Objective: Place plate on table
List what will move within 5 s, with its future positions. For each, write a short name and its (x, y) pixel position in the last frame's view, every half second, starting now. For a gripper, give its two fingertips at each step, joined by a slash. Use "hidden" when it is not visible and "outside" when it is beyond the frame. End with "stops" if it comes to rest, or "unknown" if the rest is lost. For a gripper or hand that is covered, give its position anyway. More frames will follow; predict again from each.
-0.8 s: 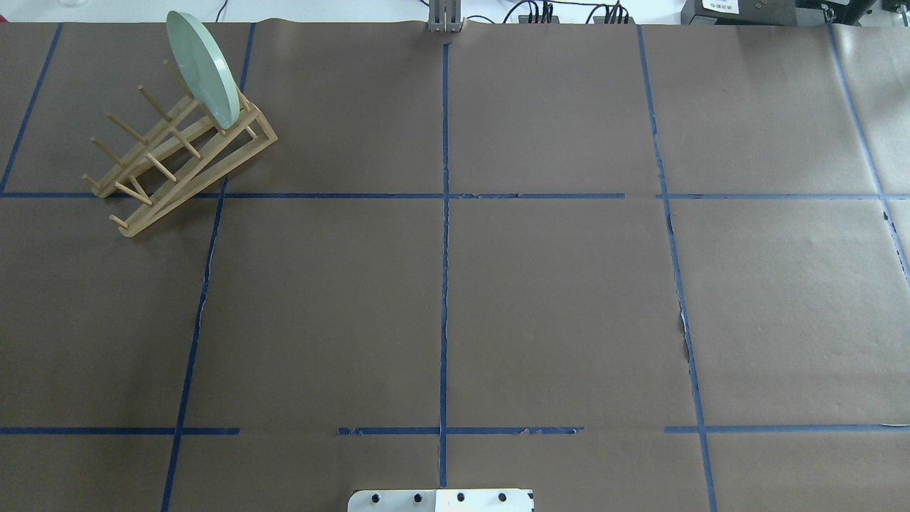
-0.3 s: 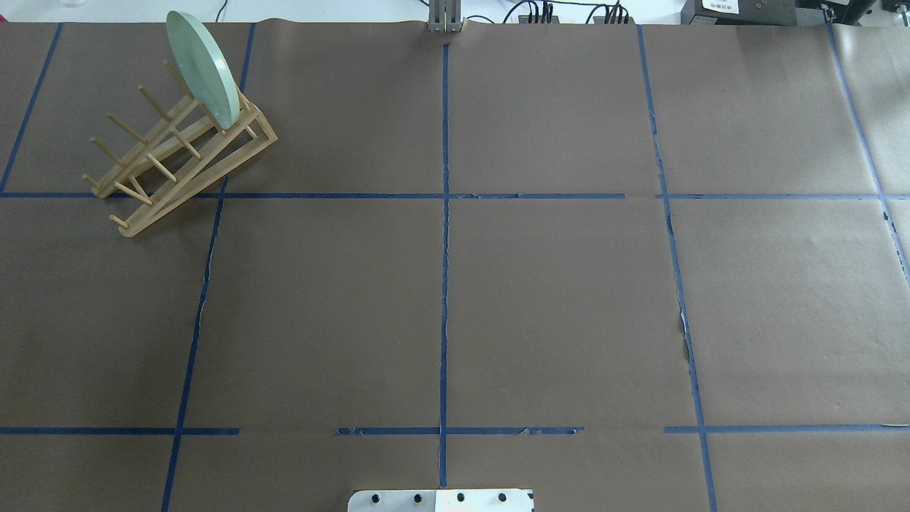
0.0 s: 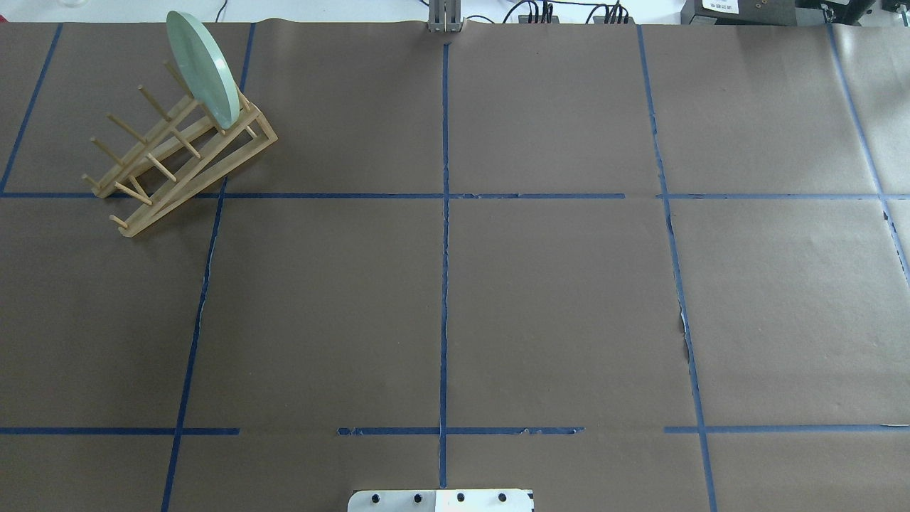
pale green plate: (203, 70) (203, 70) (203, 70) (203, 70) (203, 70) (202, 67) (185, 43) (172, 23) (239, 106) (294, 184) (301, 229)
black robot gripper: outside outside (47, 10)/(47, 0) (123, 32)/(123, 0) (175, 43)/(176, 2) (191, 31)/(196, 11) outside outside outside (315, 132)/(327, 126) (325, 180)/(333, 173)

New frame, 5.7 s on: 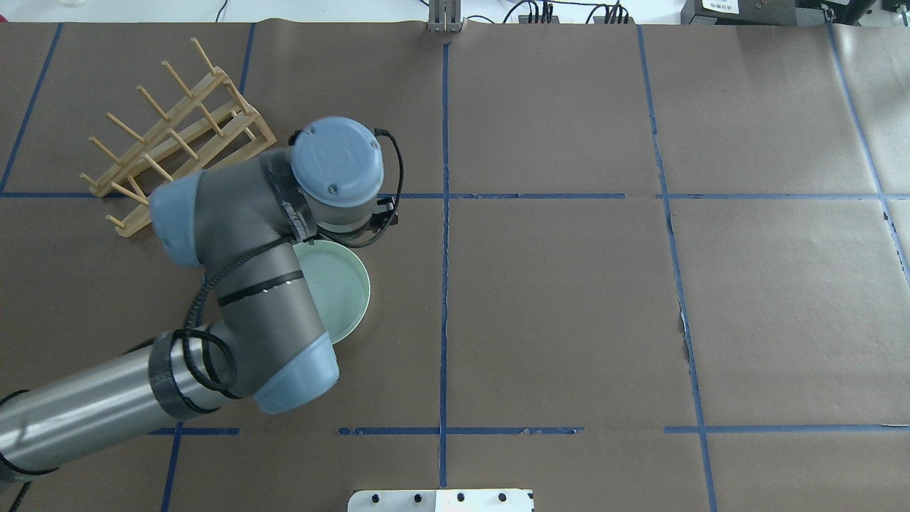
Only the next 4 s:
black robot gripper: (338, 249)/(341, 240) (228, 129)/(237, 118) outside outside outside outside outside outside outside

